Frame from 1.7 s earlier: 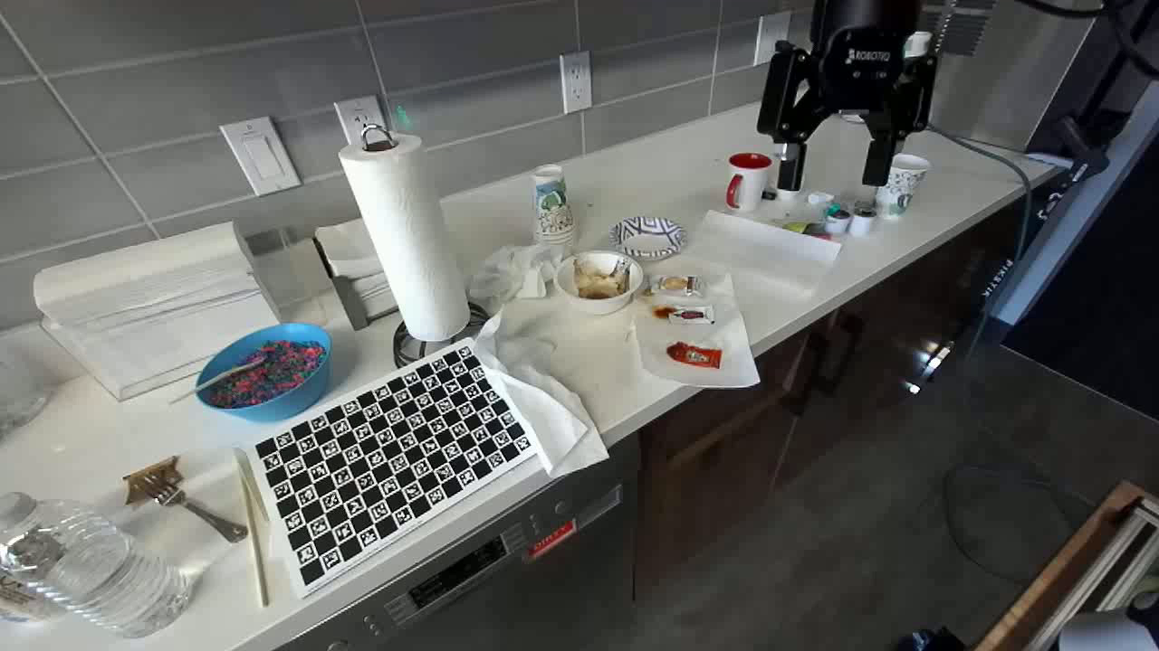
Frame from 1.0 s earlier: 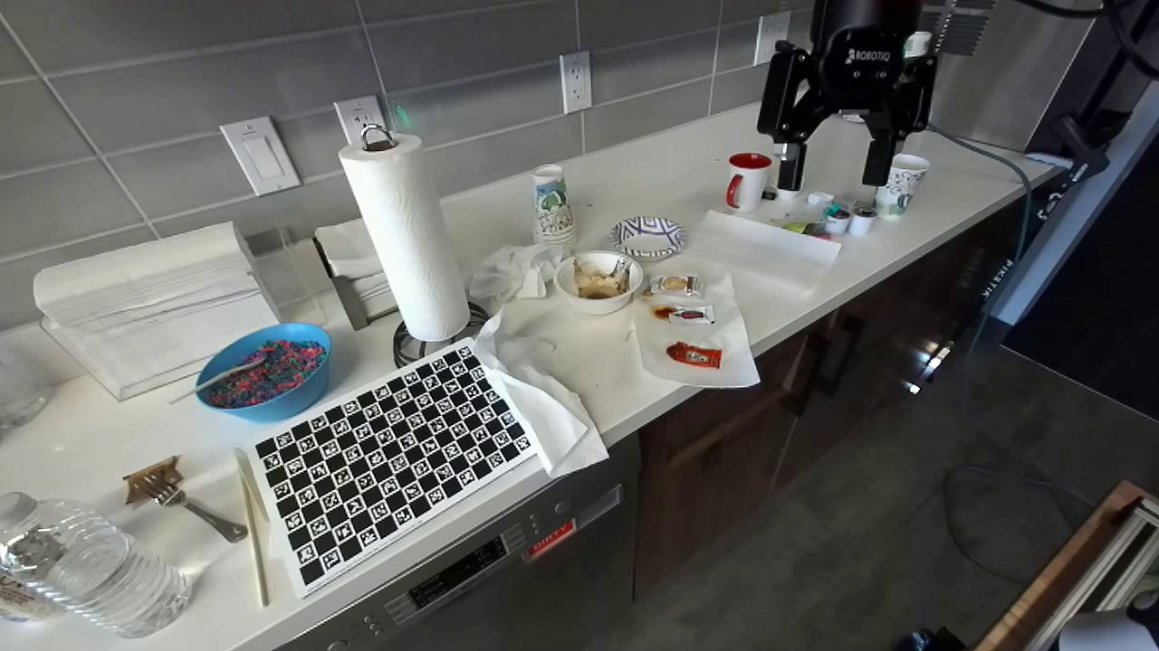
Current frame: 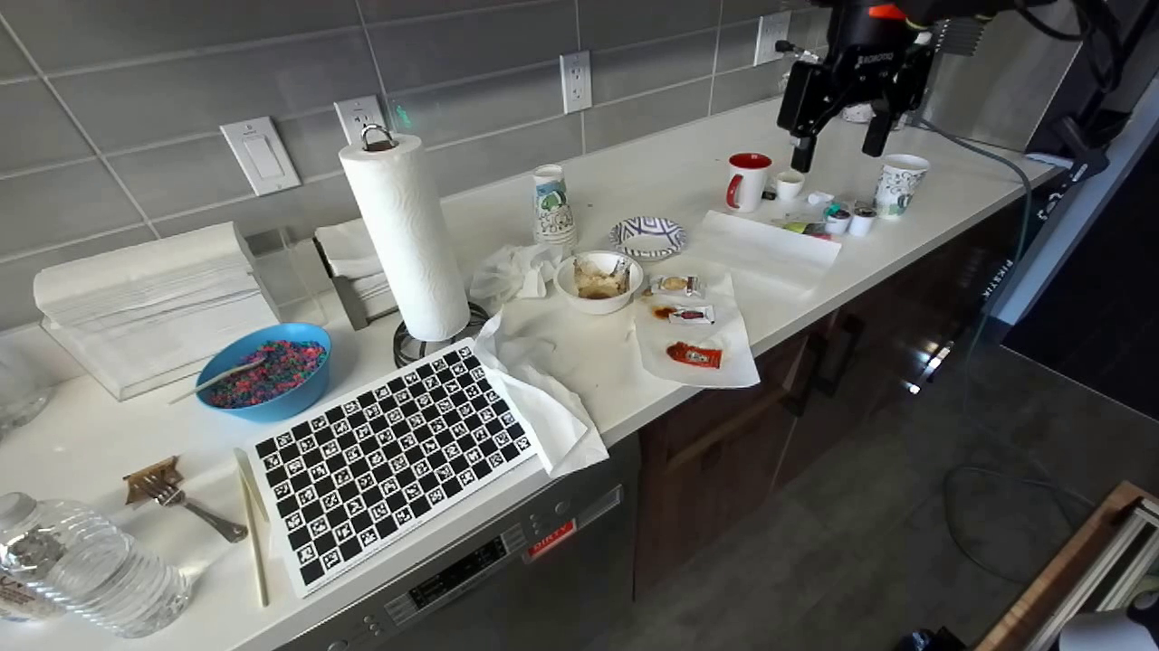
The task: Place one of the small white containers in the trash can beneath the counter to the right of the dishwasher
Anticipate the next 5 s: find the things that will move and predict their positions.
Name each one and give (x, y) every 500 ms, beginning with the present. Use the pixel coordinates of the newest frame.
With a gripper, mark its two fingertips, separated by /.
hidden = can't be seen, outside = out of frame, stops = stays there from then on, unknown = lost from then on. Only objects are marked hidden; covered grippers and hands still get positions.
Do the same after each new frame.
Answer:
gripper: (872, 153)/(807, 168) (857, 168)/(804, 179) (861, 184)/(811, 192) (873, 180)/(825, 189) (914, 184)/(866, 192) (941, 189)/(892, 194) (950, 192)/(901, 197) (951, 192)/(906, 195) (923, 195)/(882, 196) (908, 203)/(870, 202) (895, 208)/(859, 206)

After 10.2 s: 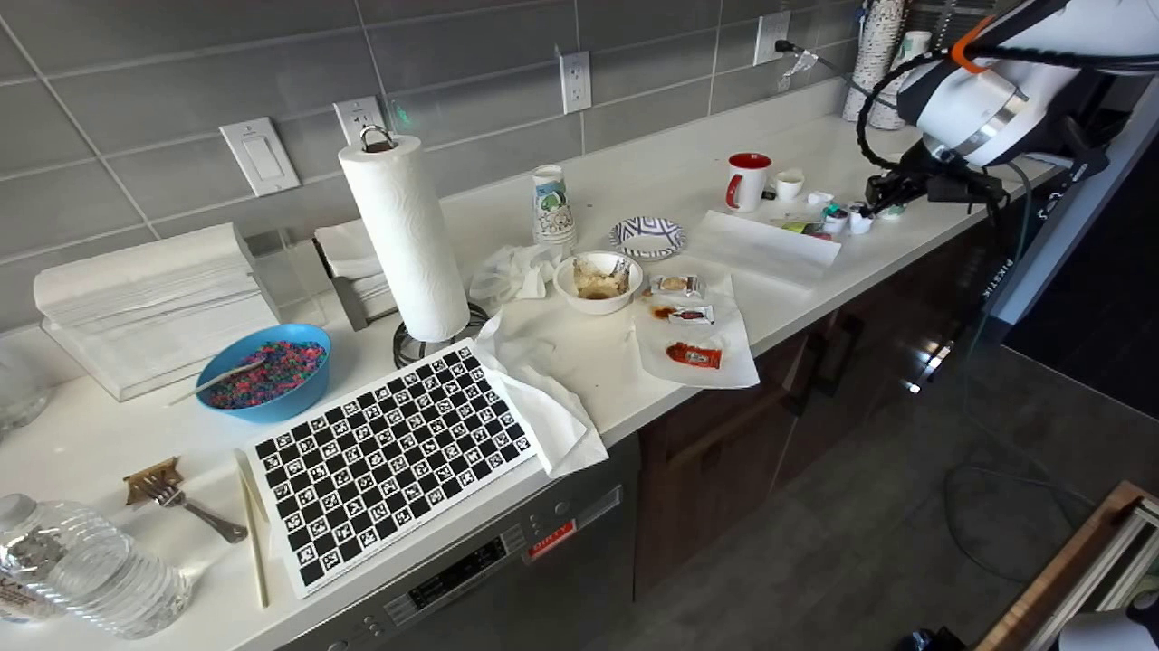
small white container: (860, 219) (867, 223) (867, 231) (839, 247) (817, 277) (830, 318) (833, 340) (831, 345) (819, 347) (789, 381) (783, 401)
gripper: (868, 216)/(864, 216) (871, 220)/(868, 220) (878, 225)/(874, 225) (850, 240)/(846, 240) (823, 270)/(820, 269) (841, 316)/(838, 316) (841, 338)/(838, 337) (839, 343)/(837, 342) (830, 343)/(827, 342) (793, 378)/(790, 378) (791, 413)/(789, 413)

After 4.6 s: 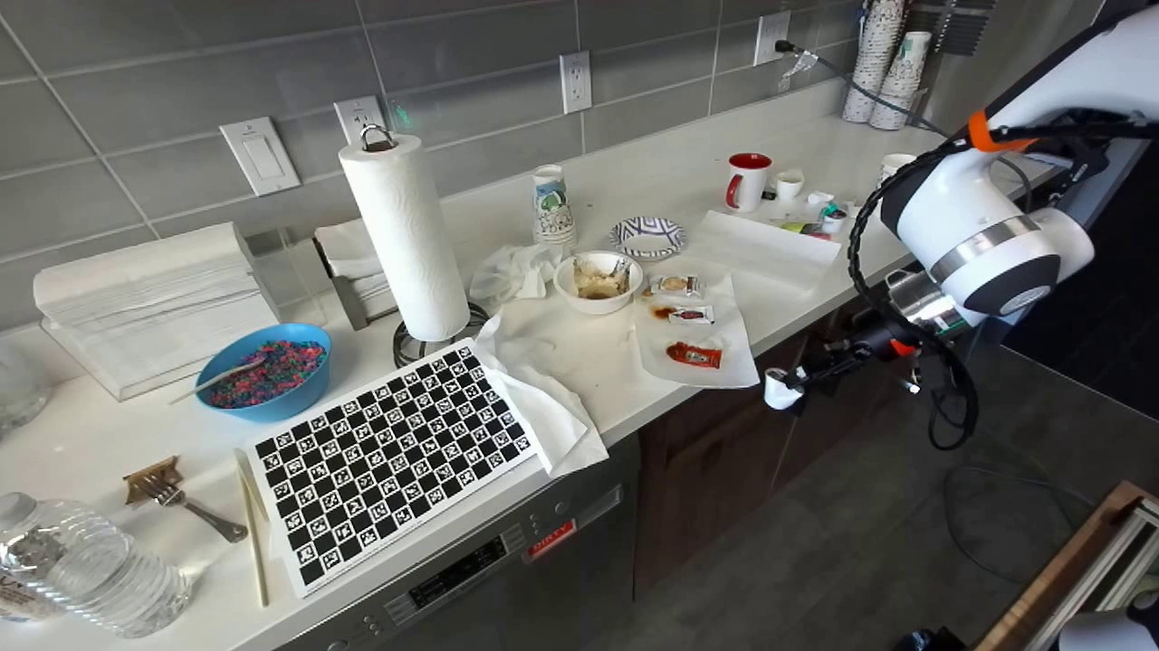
small white container: (782, 389) (783, 404) (784, 419) (779, 418) (772, 405) (766, 398) (759, 396) (751, 394) (744, 390) (737, 391) (731, 394)
dark brown trash flap: (712, 416) (712, 416) (712, 416) (712, 416) (712, 415) (709, 409) (706, 402) (703, 397) (701, 393) stops
gripper: (790, 386)/(787, 386) (793, 418)/(790, 419) (793, 428)/(791, 429) (786, 416)/(784, 417) (778, 405)/(776, 406) (774, 396)/(772, 397) (764, 395)/(763, 396) (751, 386)/(750, 387) (749, 387)/(748, 387) (743, 392)/(743, 392) (735, 394)/(733, 393)

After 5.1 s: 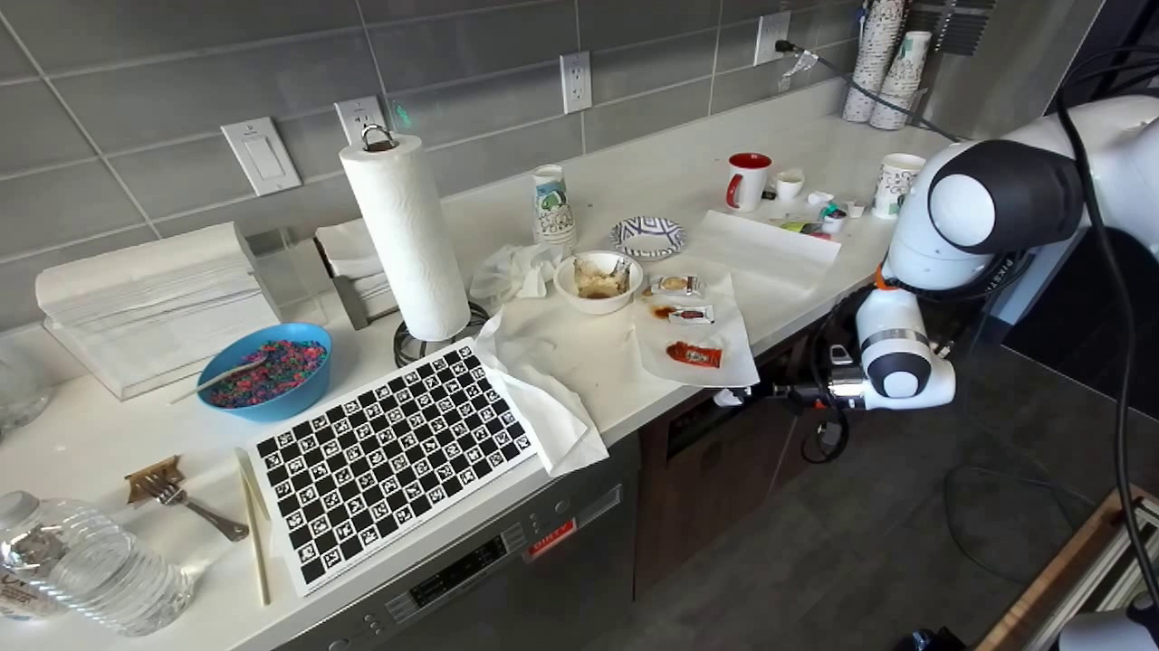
dark brown trash flap: (697, 389) (697, 388) (697, 387) (696, 386) (695, 385) (695, 385) (696, 386) (698, 388) (702, 395) (707, 406) (712, 416)
gripper: (734, 393)/(733, 393) (734, 393)/(733, 393) (733, 392)/(732, 392) (728, 390)/(727, 390) (728, 387)/(726, 387) (729, 387)/(725, 385) (732, 386)/(727, 383) (732, 385)/(731, 385) (738, 394)/(737, 394) (746, 405)/(740, 396) (754, 413)/(739, 394)

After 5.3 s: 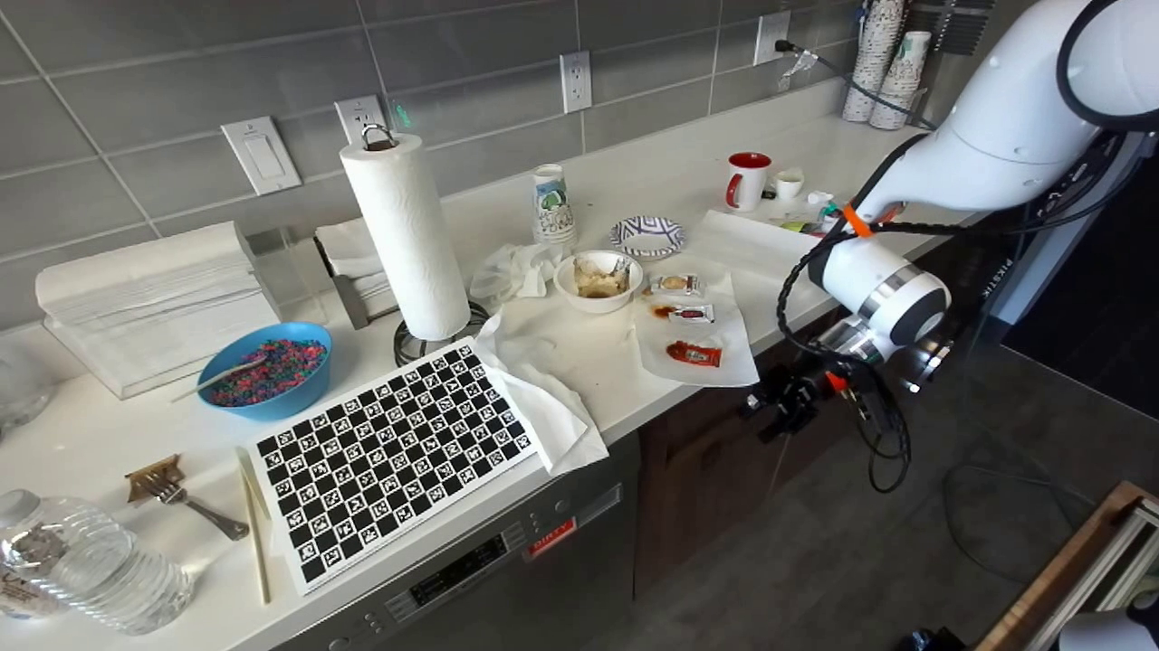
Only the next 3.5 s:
gripper: (761, 441)/(742, 419) (805, 460)/(771, 448) (834, 439)/(792, 443) (834, 392)/(796, 409) (834, 344)/(795, 367) (833, 310)/(795, 334) stops

